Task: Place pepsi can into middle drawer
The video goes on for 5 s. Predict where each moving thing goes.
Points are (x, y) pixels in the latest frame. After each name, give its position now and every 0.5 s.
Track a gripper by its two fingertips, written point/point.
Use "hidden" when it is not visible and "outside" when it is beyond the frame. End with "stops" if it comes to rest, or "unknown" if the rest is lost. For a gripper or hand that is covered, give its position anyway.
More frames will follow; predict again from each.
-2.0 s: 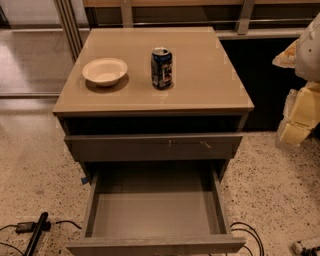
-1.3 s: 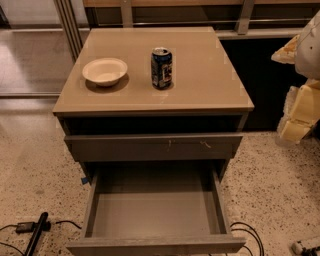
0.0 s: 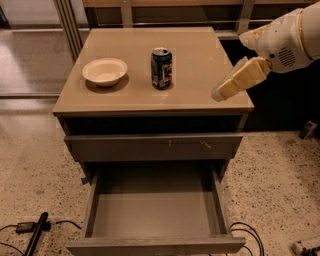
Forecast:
robot gripper with yellow fingers: (215, 95)/(241, 38) (204, 91)/(230, 36) (188, 81)/(215, 32) (176, 76)/(206, 32) (166, 74)/(197, 34) (156, 80)/(184, 41) (150, 83)/(176, 47) (147, 81)/(169, 52) (149, 75)/(161, 58) stops

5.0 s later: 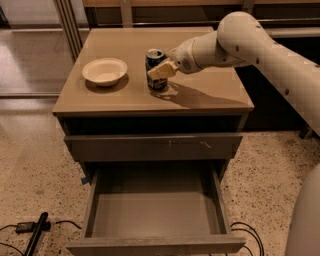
blue pepsi can: (157, 70) (162, 61) (174, 54) (199, 52) (225, 62) (226, 84) (221, 101) (203, 128) (185, 156) (183, 179) (174, 192)
robot gripper with yellow fingers: (150, 74)/(161, 57) (155, 67)/(167, 47) (170, 60)/(181, 38) (194, 61)/(207, 34) (219, 74)/(235, 42) (220, 96)/(236, 62) (216, 111)/(231, 79) (199, 139)/(210, 109) (182, 167)/(189, 138) (180, 191)/(185, 162) (171, 204)/(176, 175)

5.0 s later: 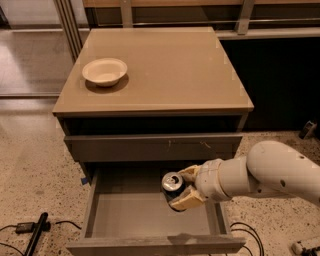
blue pepsi can: (174, 192) (173, 183) (172, 178) (170, 179) (167, 184) (165, 188) (163, 191) (162, 196) (161, 199) (161, 201) (161, 202)
robot gripper with yellow fingers: (171, 204)/(176, 175) (170, 194)/(175, 168) (167, 188)/(173, 164) (165, 189)/(172, 166) (163, 192)/(169, 171) (160, 195)/(167, 176) (159, 198)/(166, 180) (157, 202)/(164, 185) (156, 205)/(163, 187) (155, 209)/(164, 188) (156, 215)/(170, 183)

